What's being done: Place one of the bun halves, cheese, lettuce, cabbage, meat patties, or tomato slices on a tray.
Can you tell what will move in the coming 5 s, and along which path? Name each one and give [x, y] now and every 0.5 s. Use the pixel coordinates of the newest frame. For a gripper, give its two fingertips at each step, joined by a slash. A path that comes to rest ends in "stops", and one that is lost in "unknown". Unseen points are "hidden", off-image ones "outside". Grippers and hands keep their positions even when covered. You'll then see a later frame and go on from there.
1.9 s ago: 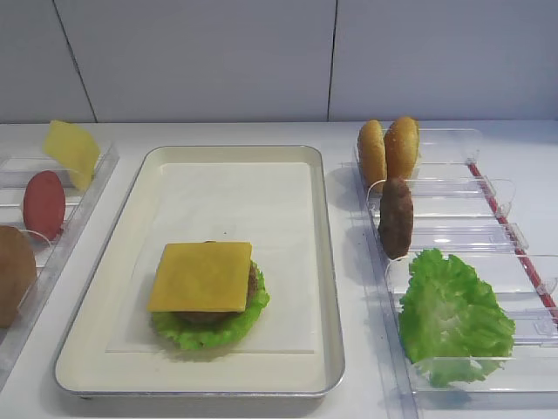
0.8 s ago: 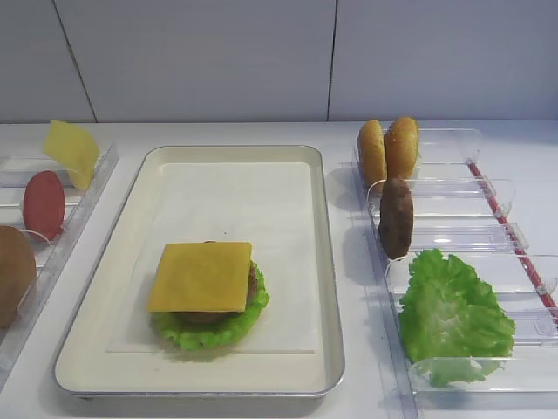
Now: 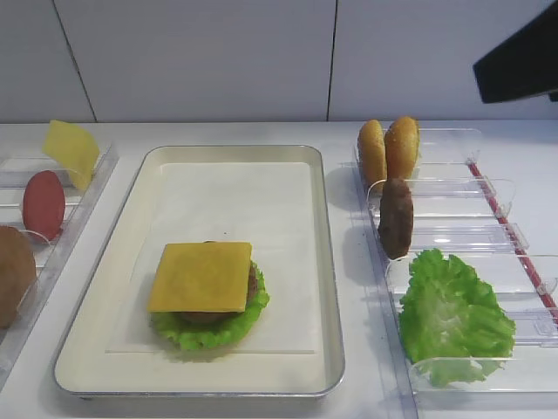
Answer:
sesame top bun half: [371, 155] [371, 155] [371, 155] [371, 155] [371, 155] [371, 155] [371, 155] [372, 156] [374, 156] [375, 146] [383, 105]
robot's right gripper: [493, 71]/[542, 73] [400, 25]/[442, 34] [344, 74]/[390, 68] [342, 105]/[386, 102] [346, 118]/[387, 115] [342, 131]/[381, 127] [350, 133]/[380, 128] [350, 139]/[379, 134] [357, 137]/[377, 134] [359, 126]/[380, 123] [364, 85]/[386, 80]

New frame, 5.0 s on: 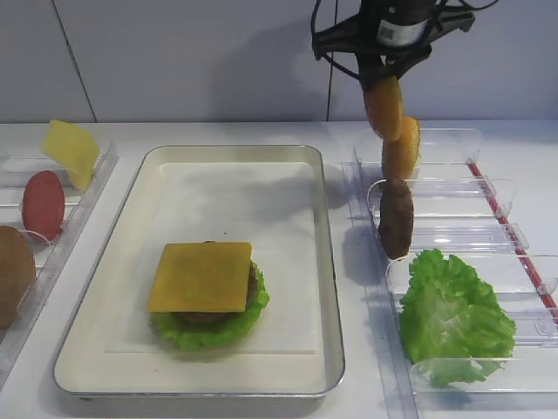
sesame top bun half: [383, 105] [407, 59] [405, 16] [371, 128] [306, 187] [227, 216] [202, 234] [199, 249] [203, 260] [206, 268] [207, 270]
robot's right gripper: [364, 85]/[386, 80] [382, 28]/[406, 23] outside [355, 72]/[380, 76] [284, 148]/[305, 155] [222, 173]/[239, 185] [204, 207]/[216, 223] [203, 206]/[215, 222] [204, 223]/[215, 238] [205, 200]/[232, 239] [228, 188]/[254, 227]

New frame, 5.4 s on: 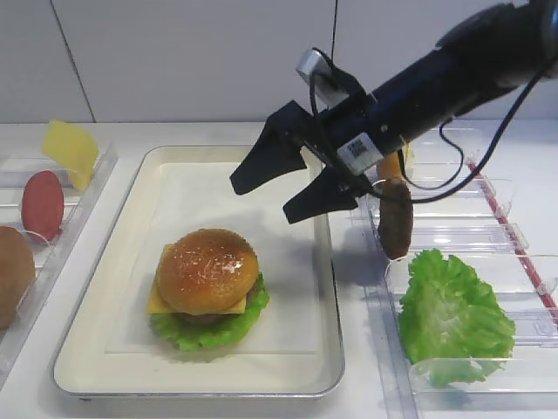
robot's right gripper: [239, 190]/[277, 214] [287, 96]/[336, 106] [381, 32]/[447, 29] [518, 99]/outside outside outside stops

